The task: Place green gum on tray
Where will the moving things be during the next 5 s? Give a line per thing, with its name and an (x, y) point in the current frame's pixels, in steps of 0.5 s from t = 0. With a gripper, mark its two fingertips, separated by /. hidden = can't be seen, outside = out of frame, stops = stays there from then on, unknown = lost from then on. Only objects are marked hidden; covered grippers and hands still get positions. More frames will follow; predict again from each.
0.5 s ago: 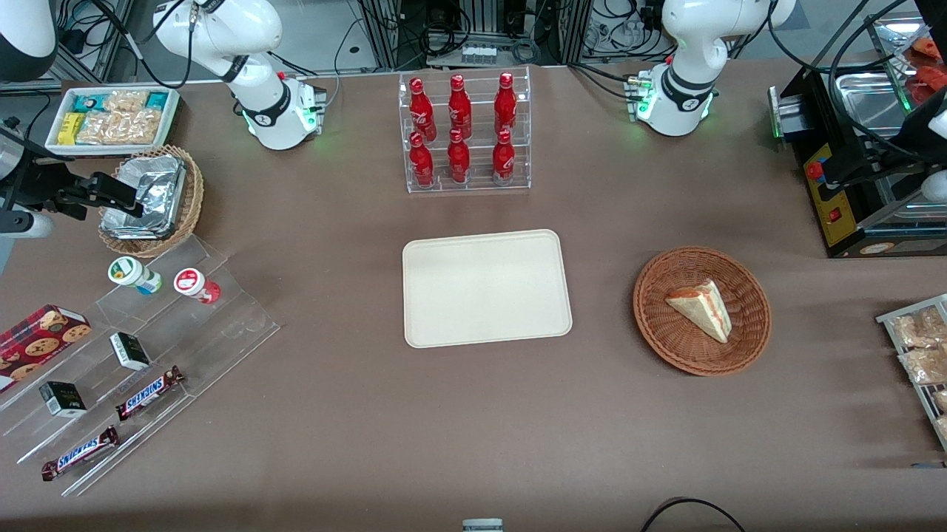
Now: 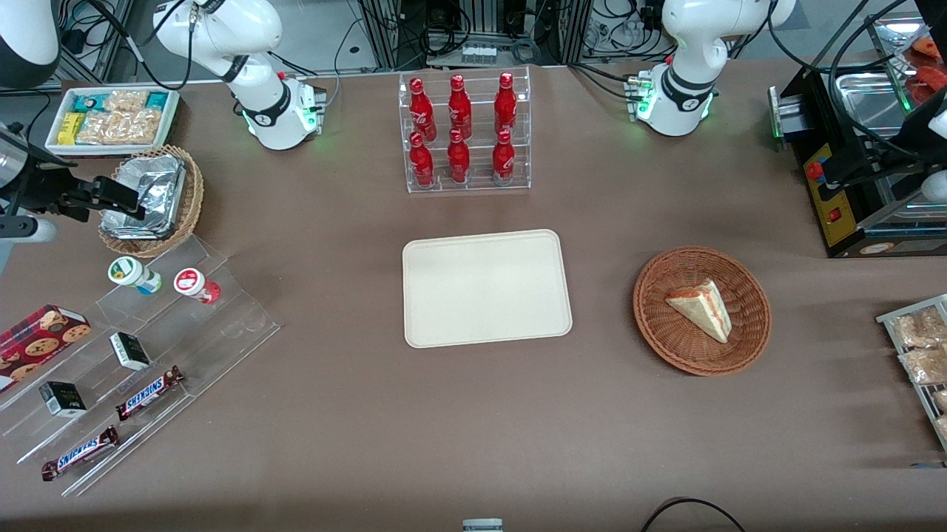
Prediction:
green and white gum bottle: (135, 275) (135, 275) (135, 275) (135, 275) (135, 275) (135, 275) (135, 275) (129, 272) (137, 265) (211, 251) (291, 241)
gripper: (91, 218)/(142, 216) (97, 236)/(145, 231) (80, 262)/(129, 242) (80, 281)/(126, 255) (94, 284)/(136, 259) (103, 283)/(144, 258) (115, 280)/(146, 260) (109, 276)/(134, 260) (113, 268)/(140, 251) (176, 253)/(206, 239) (272, 235)/(302, 226)

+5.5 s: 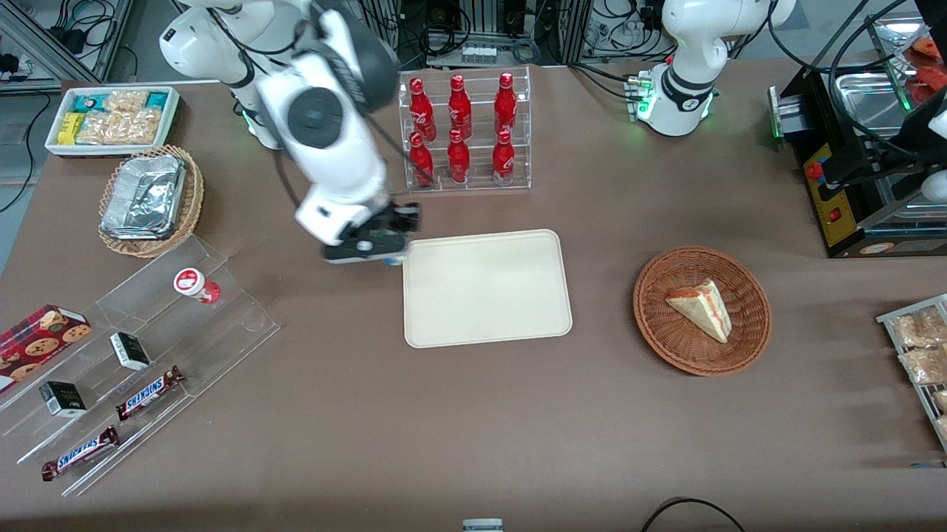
green and white gum bottle: (388, 251) (462, 274) (478, 278) (481, 276) stops
gripper: (373, 241)/(403, 237) (452, 266)/(478, 264) (470, 272)/(494, 269) (471, 271)/(495, 268) (475, 270)/(498, 268) (472, 270)/(501, 267) (460, 271)/(500, 269) (404, 252)/(448, 251) (296, 212)/(345, 206) (202, 213)/(254, 206) (144, 226)/(195, 221)

